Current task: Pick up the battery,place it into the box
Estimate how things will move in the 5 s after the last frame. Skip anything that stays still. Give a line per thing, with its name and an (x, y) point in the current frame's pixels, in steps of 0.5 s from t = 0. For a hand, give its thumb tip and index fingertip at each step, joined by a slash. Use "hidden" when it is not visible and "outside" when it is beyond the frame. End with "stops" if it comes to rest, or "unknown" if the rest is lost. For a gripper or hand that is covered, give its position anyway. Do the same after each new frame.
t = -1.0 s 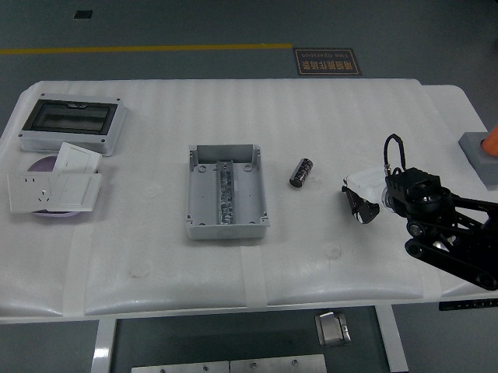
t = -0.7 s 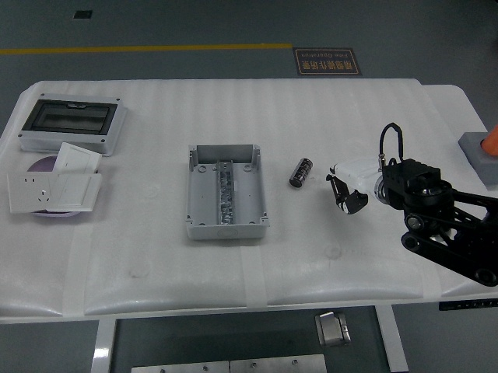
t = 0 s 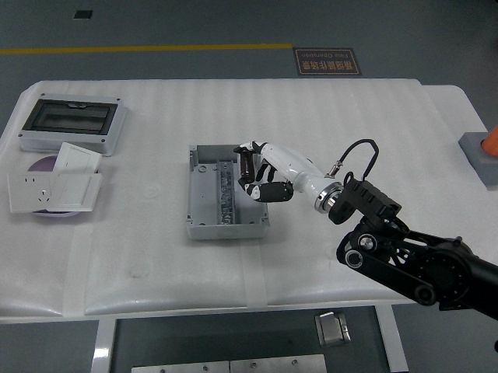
black cylindrical battery: (247, 166) (246, 208) stops
black cylindrical battery: hidden (301, 173) (301, 173) (301, 173) (301, 173) (300, 171) (296, 166) (272, 150) (237, 173) (246, 184) (250, 180)
white and black robot hand: (240, 182)/(235, 150) (233, 189)/(230, 148) (268, 155)/(273, 114) (285, 174)/(290, 138) (286, 184)/(295, 148) (283, 185)/(292, 149) (286, 178)/(290, 152) (263, 161)/(266, 135) (229, 189)/(231, 152) (236, 203)/(233, 154) (264, 148)/(271, 99)

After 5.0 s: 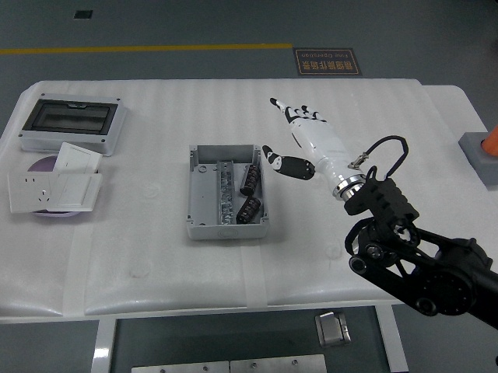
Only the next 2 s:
white and black robot hand: (264, 148)/(271, 99) (370, 96)/(401, 58) (398, 72)/(429, 45) (403, 65)/(425, 45) (405, 98)/(424, 66)

